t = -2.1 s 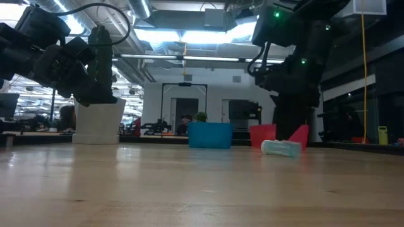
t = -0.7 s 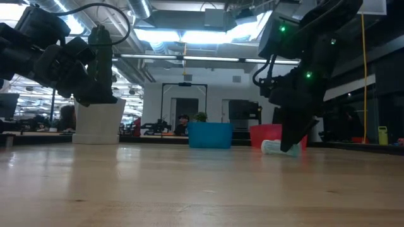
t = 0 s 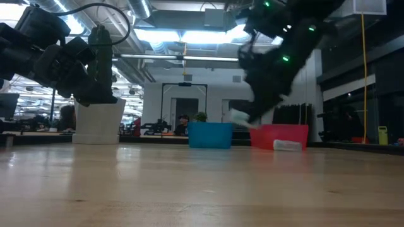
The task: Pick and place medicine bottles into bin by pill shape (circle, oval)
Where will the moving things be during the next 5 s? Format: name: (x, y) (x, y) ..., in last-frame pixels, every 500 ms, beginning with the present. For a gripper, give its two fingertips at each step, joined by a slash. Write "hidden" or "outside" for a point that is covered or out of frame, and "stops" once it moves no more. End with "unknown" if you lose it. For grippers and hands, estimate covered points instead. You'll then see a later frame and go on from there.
medicine bottle with teal label: (245, 119) (218, 97) hidden hidden hidden hidden hidden hidden hidden hidden hidden
clear medicine bottle with white cap: (287, 146) (287, 146) (287, 146) (287, 146) (287, 146) (287, 146) (287, 146) (287, 146) (287, 146) (284, 146) (249, 115)
robot's right gripper: (250, 124)/(253, 123) (214, 92)/(218, 93) (211, 105)/(216, 106) (209, 103)/(218, 103) (249, 81)/(257, 83) (296, 92)/(303, 92) (302, 124)/(309, 123) (291, 131)/(300, 130) (287, 144)/(296, 143) (286, 151)/(292, 151) (260, 138)/(264, 139)

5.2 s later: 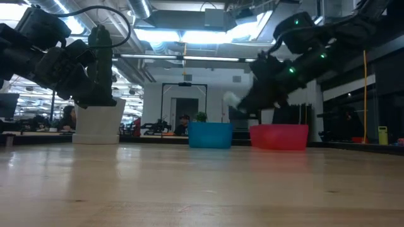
clear medicine bottle with white cap: (235, 102) (214, 86) (204, 109) hidden hidden hidden hidden hidden hidden hidden hidden
robot's left gripper: (115, 104)/(112, 99) (116, 104)/(112, 99) (117, 106)/(119, 103) (122, 95)/(124, 92) (122, 95)/(123, 92) (122, 93)/(120, 88) (121, 92)/(117, 86) stops
robot's right gripper: (238, 110)/(241, 112) (216, 93)/(220, 95) (205, 113)/(209, 114) (205, 113)/(211, 115) (204, 112)/(209, 115) (205, 100)/(208, 102) (256, 83)/(255, 86) (292, 91)/(290, 95) (309, 78)/(305, 81) (314, 77)/(310, 80) (319, 67)/(316, 71)

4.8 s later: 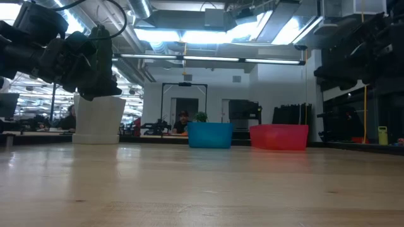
robot's left gripper: (121, 92)/(117, 86) (121, 92)/(117, 86) (118, 90)/(112, 84) (119, 85)/(113, 80) (122, 80)/(117, 76) (121, 83)/(116, 79) stops

